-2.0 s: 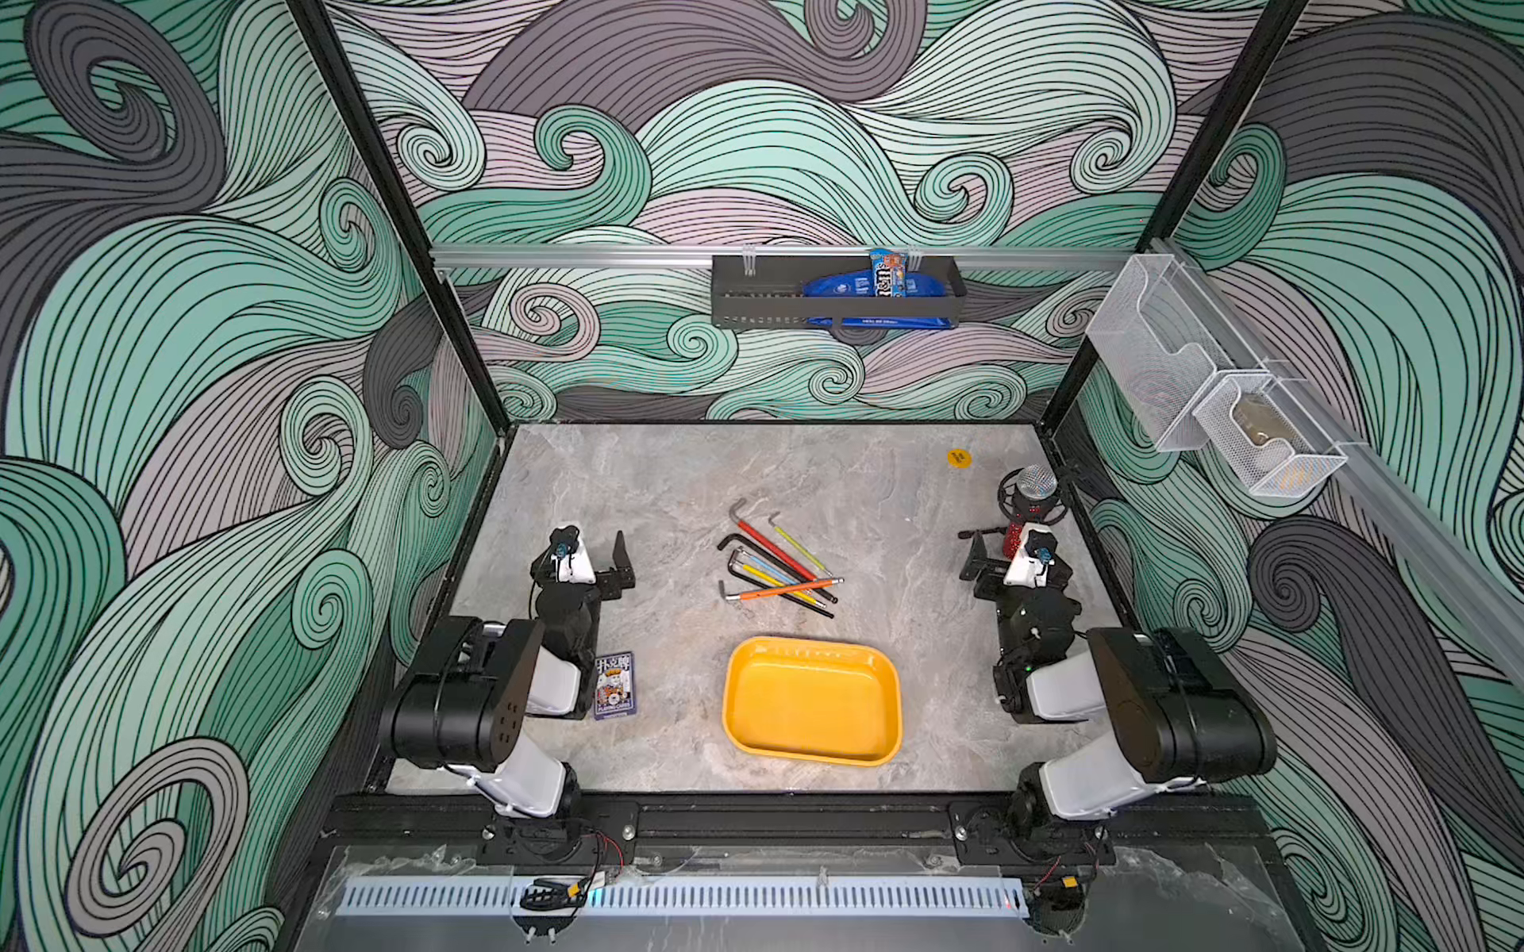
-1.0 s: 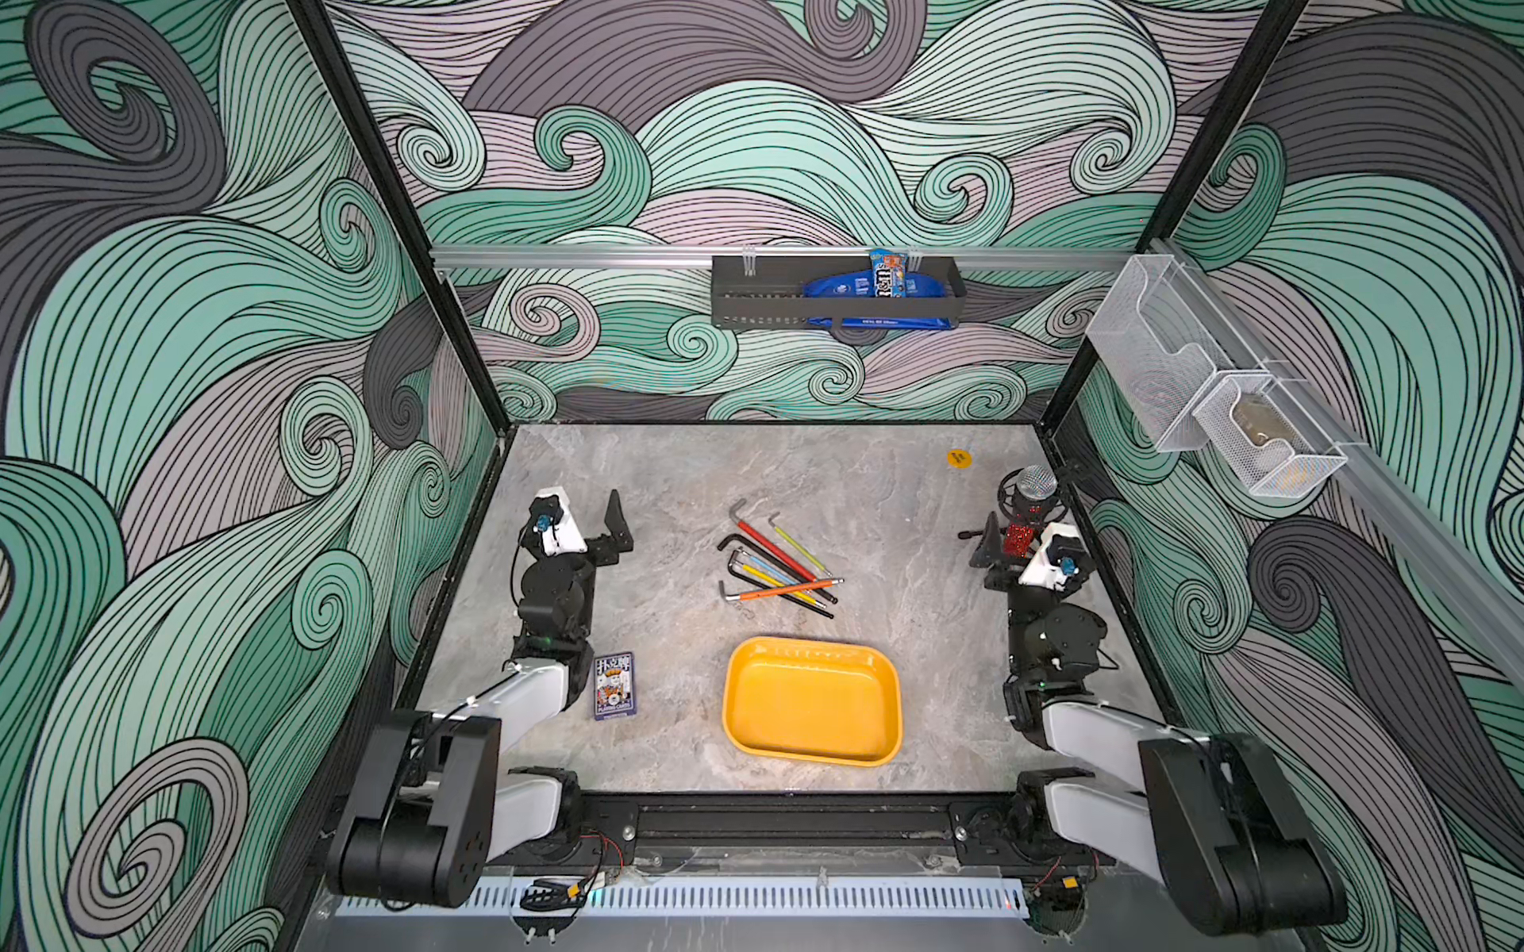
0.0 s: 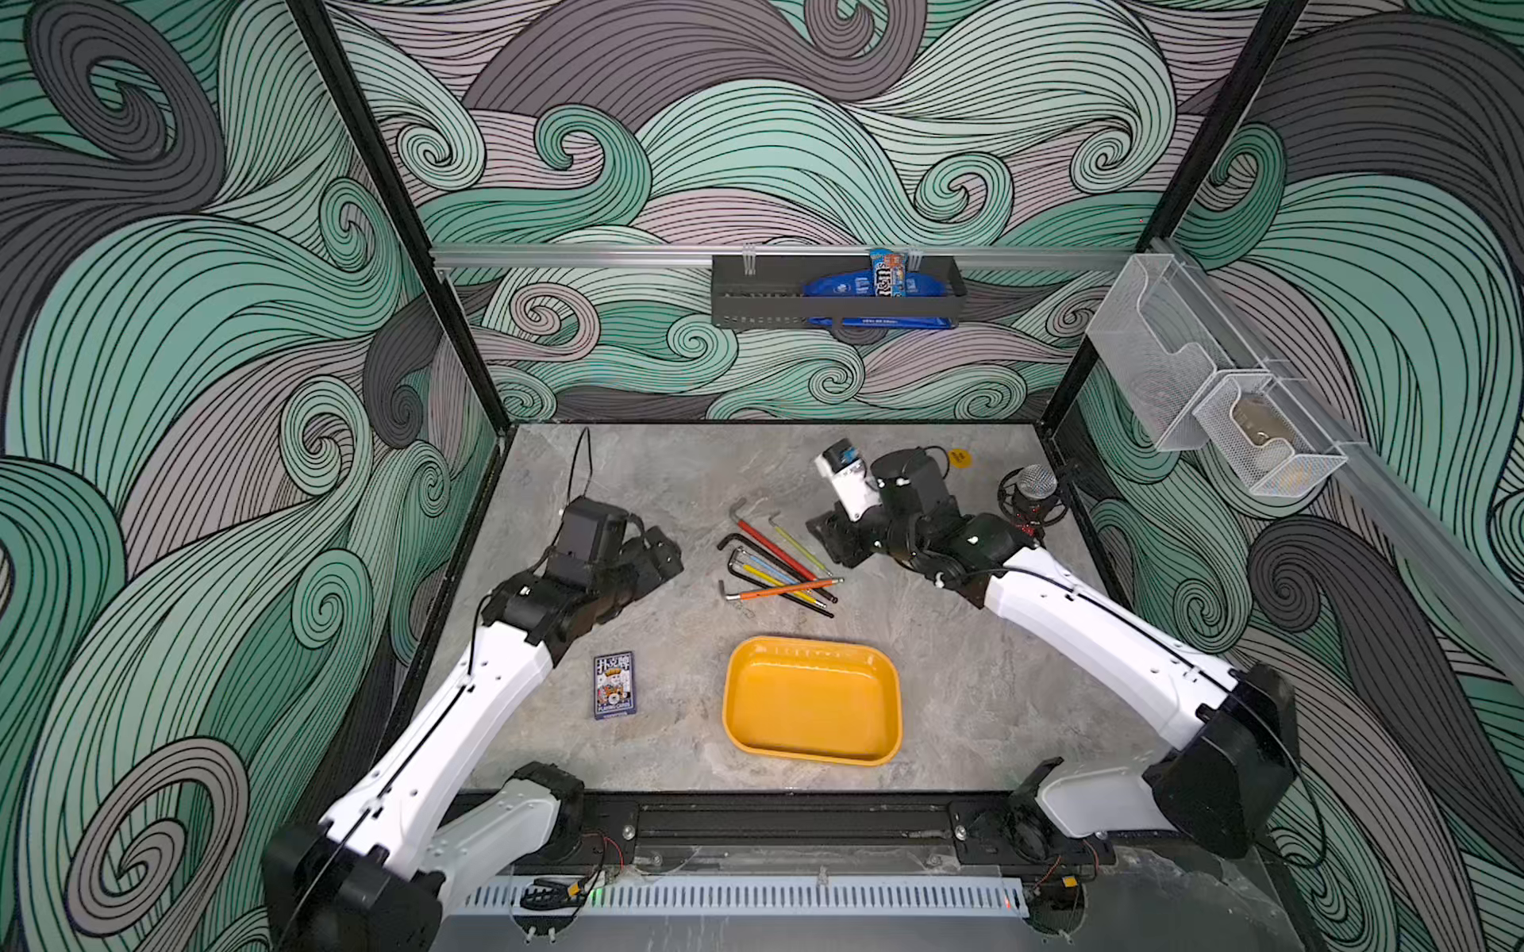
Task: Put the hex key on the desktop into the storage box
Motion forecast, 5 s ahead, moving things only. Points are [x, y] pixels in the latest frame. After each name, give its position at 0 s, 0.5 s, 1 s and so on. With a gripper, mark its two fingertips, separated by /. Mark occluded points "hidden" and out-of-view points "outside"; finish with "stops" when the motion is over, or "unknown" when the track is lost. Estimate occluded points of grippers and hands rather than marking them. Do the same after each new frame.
orange hex key: [781, 590] [781, 590] [781, 590] [781, 590] [781, 590] [785, 595] [786, 595] [795, 581] [803, 642] [814, 701] [814, 718]
left gripper: [652, 528]/[679, 562] [641, 600]/[660, 626] [639, 598]/[662, 620] [636, 597]/[661, 618] [633, 597]/[660, 616] [633, 597]/[657, 616] [631, 600]/[657, 616] [628, 620]/[655, 633] [625, 671]/[658, 680] [624, 694]/[659, 701] [622, 692]/[658, 697]
right gripper: [807, 526]/[833, 514] [783, 600]/[800, 581] [775, 602]/[786, 583] [776, 603]/[783, 584] [779, 605]/[783, 585] [779, 602]/[781, 592] [779, 600]/[781, 593] [796, 589]/[798, 581] [810, 651]/[812, 644] [821, 710]/[823, 703] [816, 724]/[819, 717]

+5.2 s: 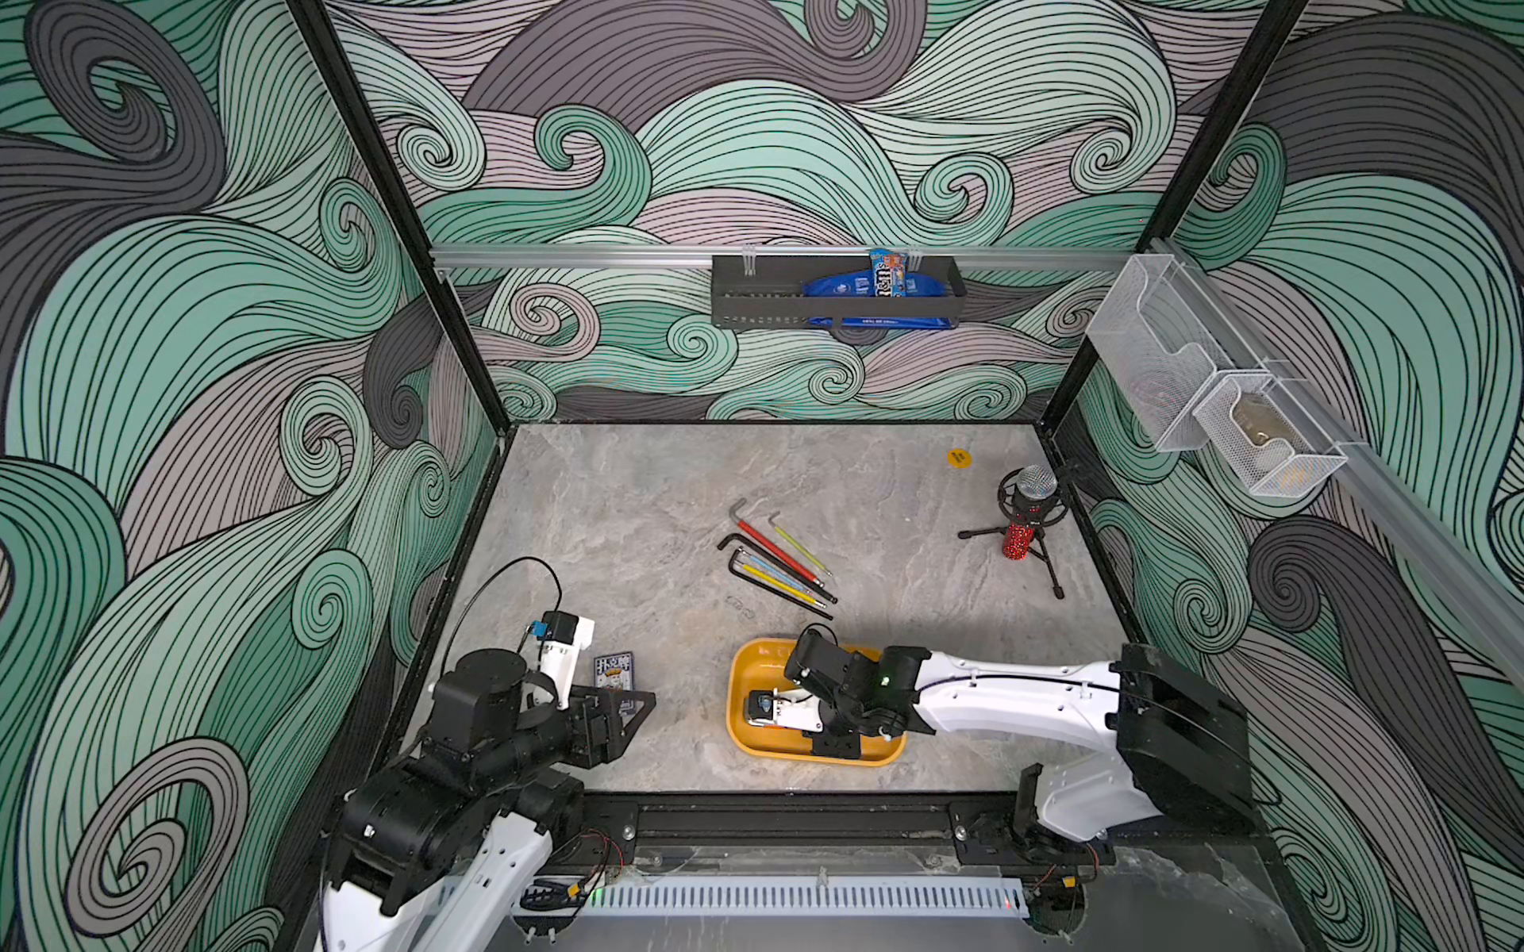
right gripper: [814, 731]/[817, 724] [800, 726]/[803, 719] [785, 720]/[790, 703] [778, 629]/[788, 612] [773, 599]/[785, 584] [769, 591]/[781, 576] [765, 592]/[777, 577] stops

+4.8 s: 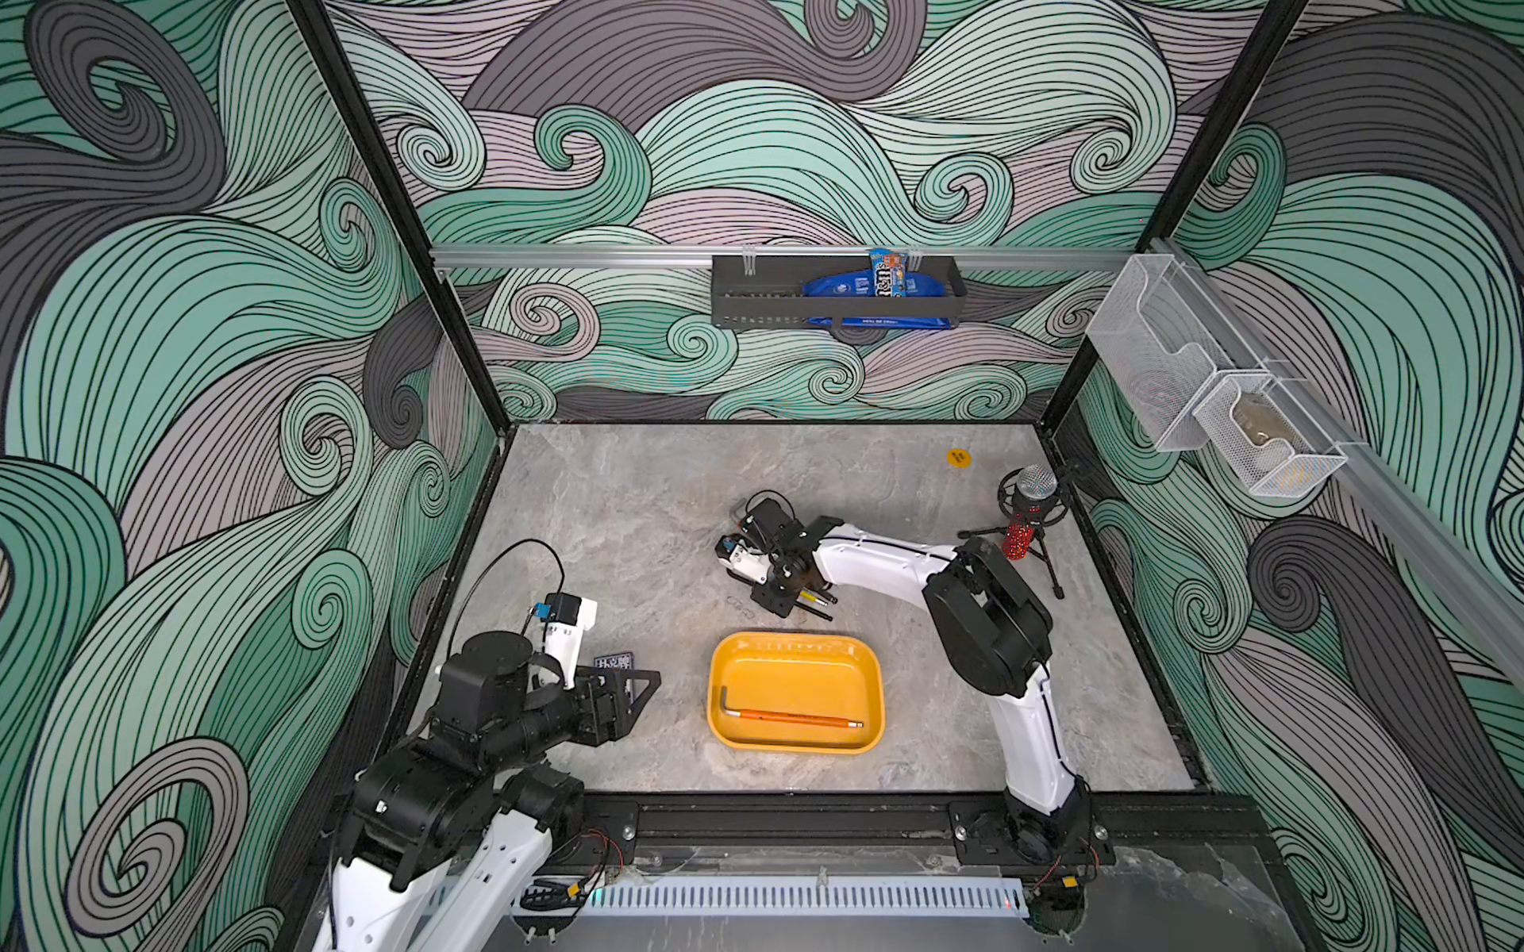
black hex key: [776, 588] [776, 588] [767, 593] [755, 593] [753, 588] [772, 588] [790, 640] [795, 692] stops
right gripper: [762, 590]/[771, 578] [756, 586]/[763, 574] [748, 590]/[755, 581] [738, 590]/[743, 583] [736, 585]/[741, 578] [756, 587]/[761, 579] [781, 643]/[786, 636] [792, 696]/[795, 689] [787, 709]/[790, 699] [781, 707]/[784, 695] [777, 691]/[783, 673]

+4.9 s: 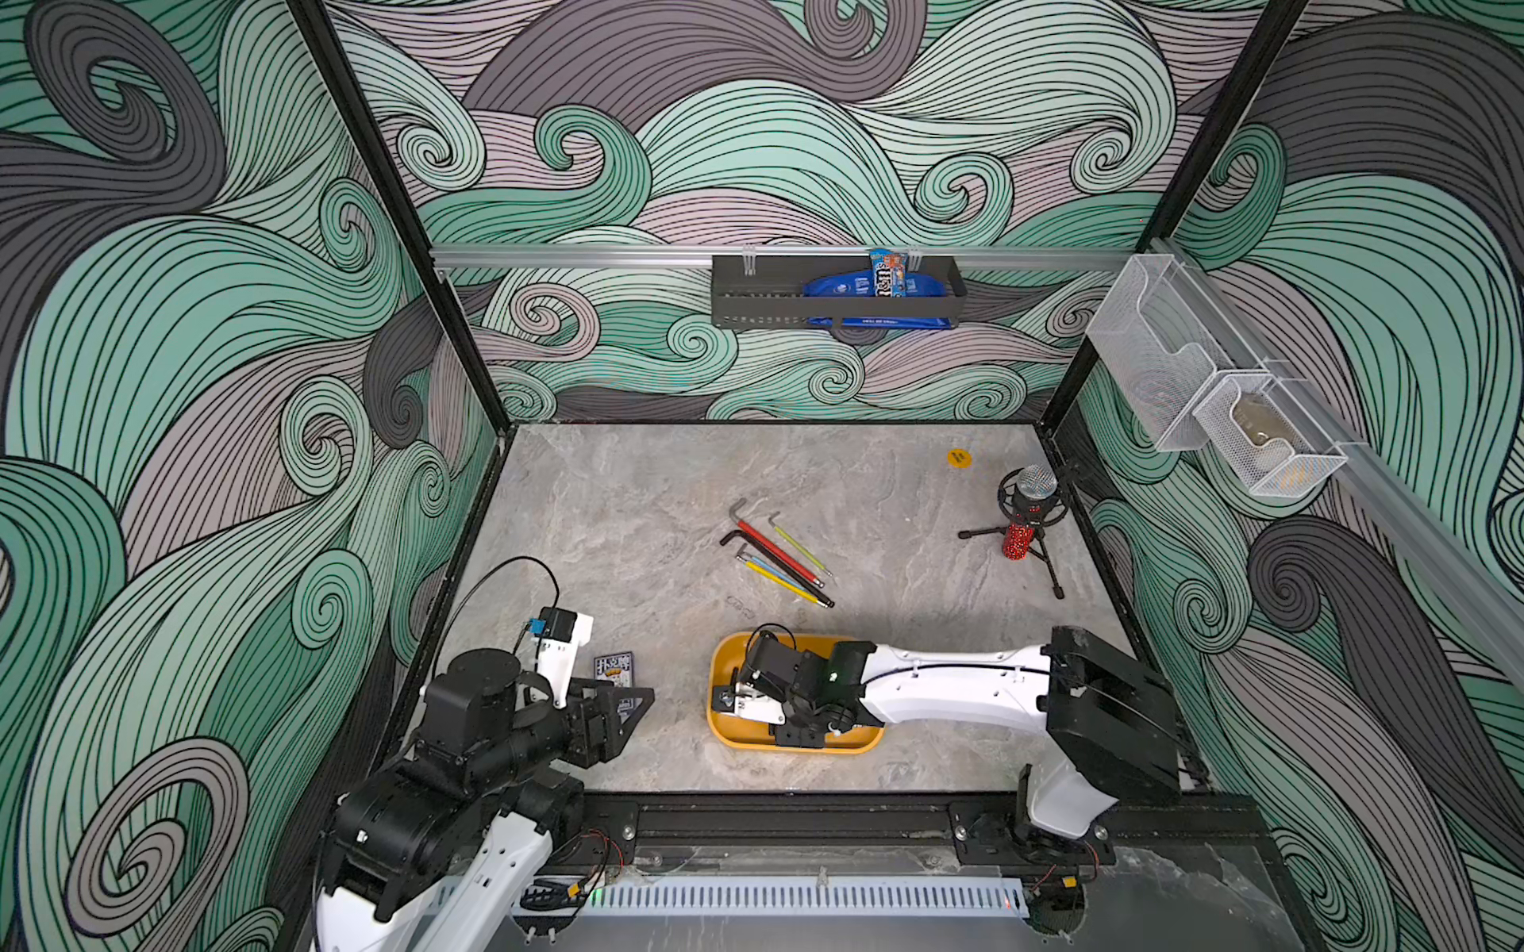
yellow hex key: [783, 583] [783, 583] [783, 583] [783, 583] [783, 583] [783, 583] [781, 585] [777, 587] [774, 588] [756, 600] [742, 600]
right gripper: [776, 712]/[781, 693] [778, 634]/[787, 618] [769, 588]/[781, 574] [764, 583]/[774, 569] [764, 582]/[774, 569] [764, 581]/[773, 570] [763, 581]/[770, 573] [761, 582]/[768, 575] [758, 583]/[765, 576] [741, 597]/[746, 590] [726, 598]/[731, 591]

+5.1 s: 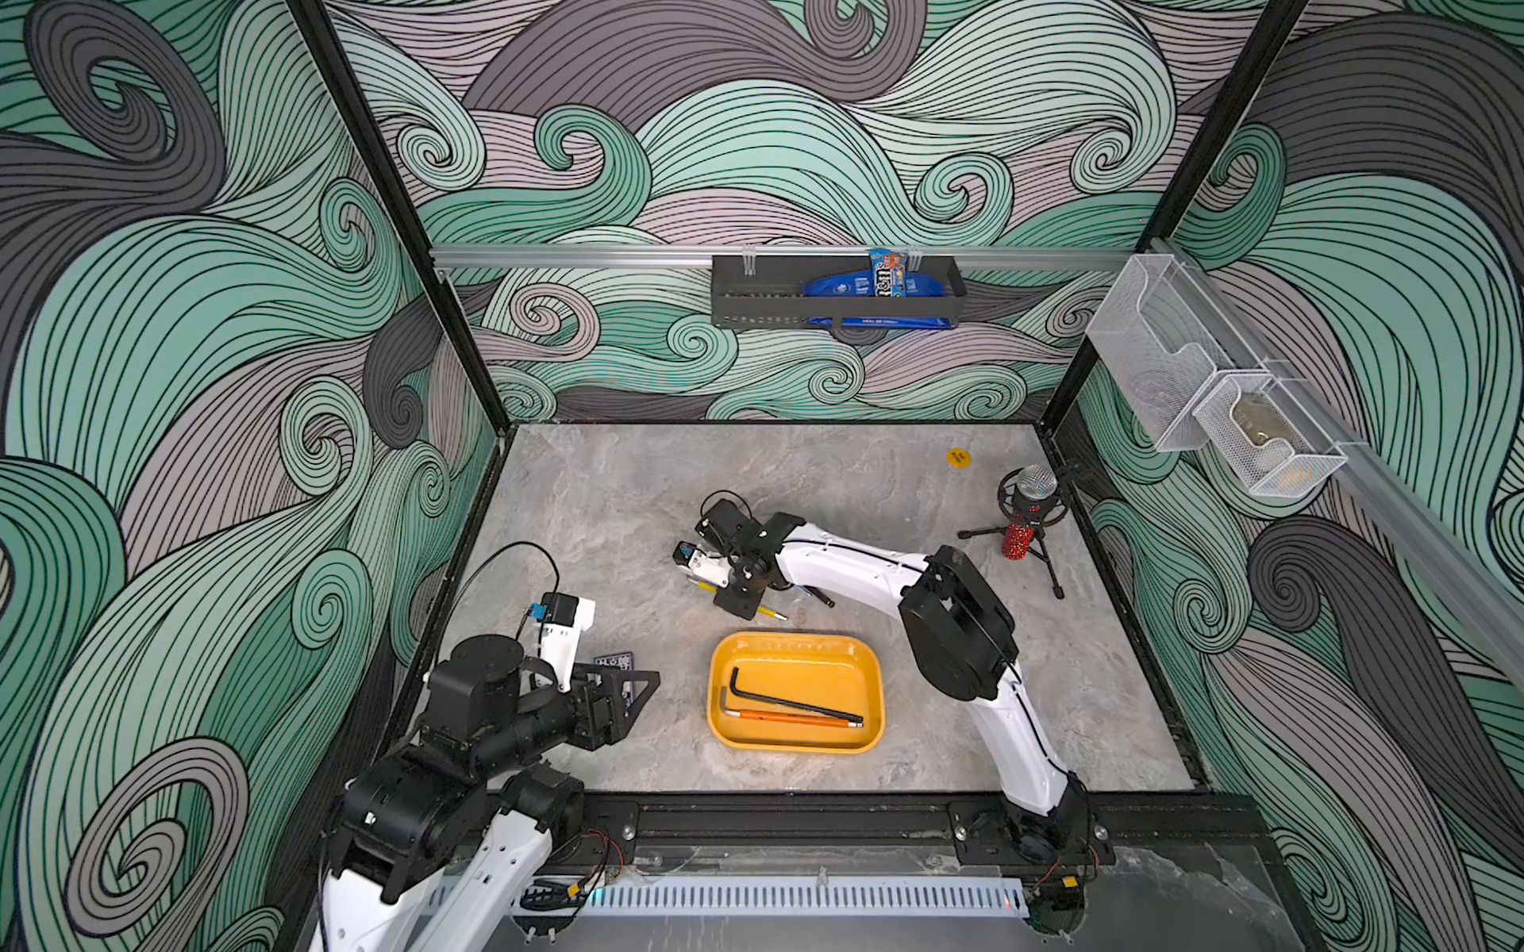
yellow hex key: [741, 600] [743, 581] [779, 630] [804, 684] [795, 699] [787, 707] stops
right gripper: [724, 597]/[729, 590] [729, 581]/[734, 574] [775, 634]/[778, 627] [804, 689]/[807, 682] [793, 704]/[796, 697] [784, 713]/[787, 703] [783, 687]/[789, 671] [783, 622]/[792, 608] [774, 604]/[784, 590] [765, 586]/[775, 571] [760, 574]/[768, 560]

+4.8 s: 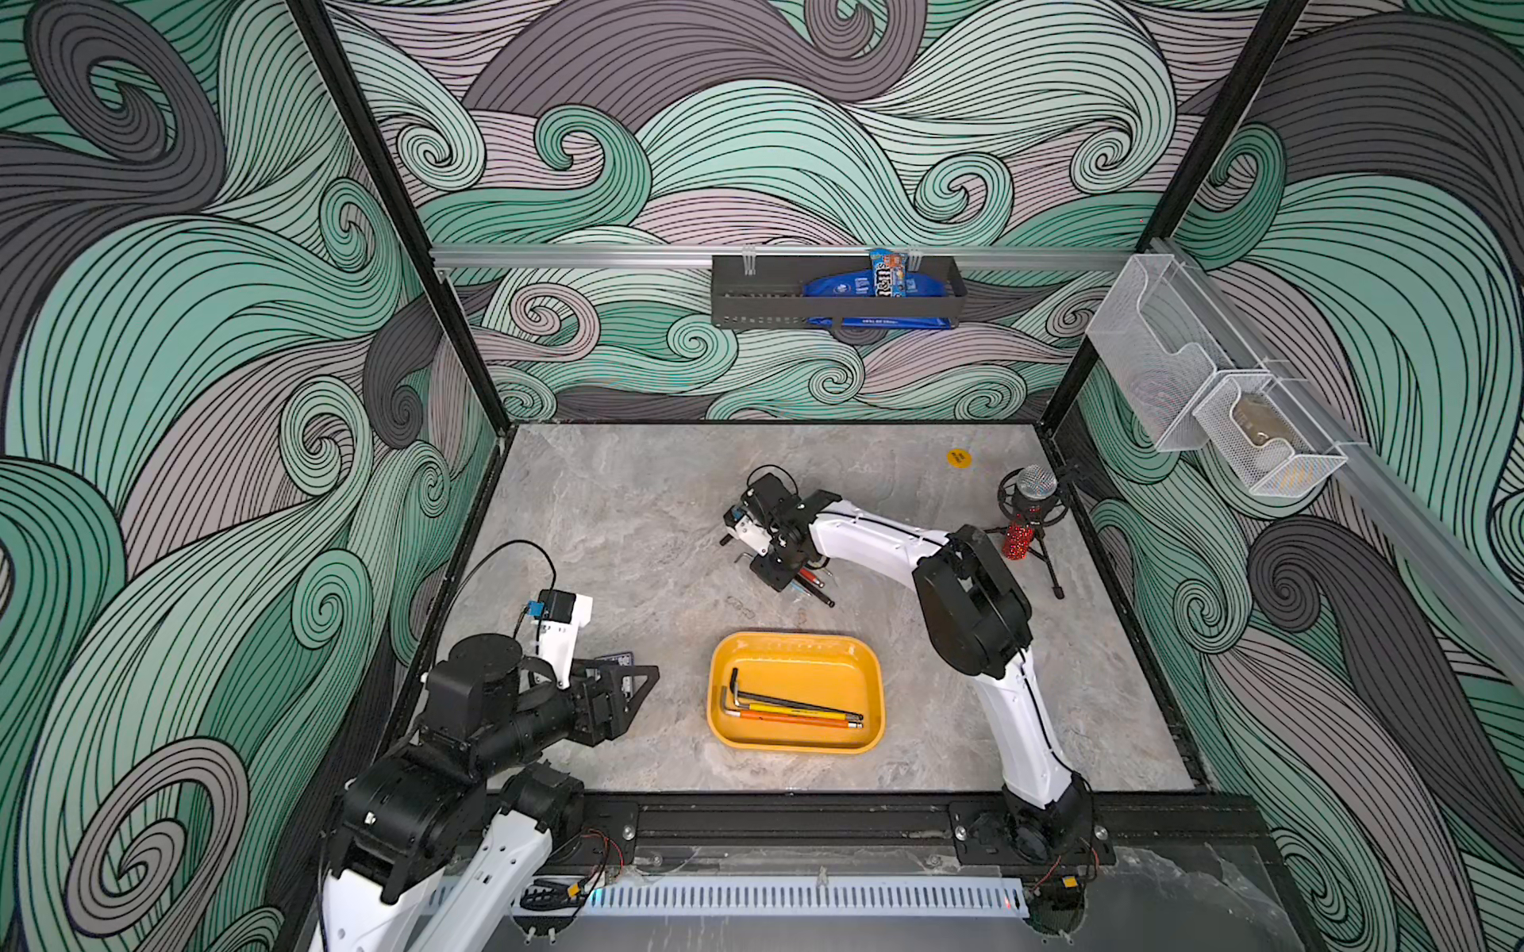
light blue hex key: [771, 571] [771, 571] [771, 575] [769, 576] [762, 577] [762, 594] [764, 610] stops
right gripper: [760, 574]/[769, 559] [760, 574]/[767, 562] [755, 572]/[762, 562] [748, 570]/[754, 562] [740, 570]/[744, 563] [751, 582]/[756, 575] [766, 598]/[771, 590] [763, 613]/[770, 600] stops

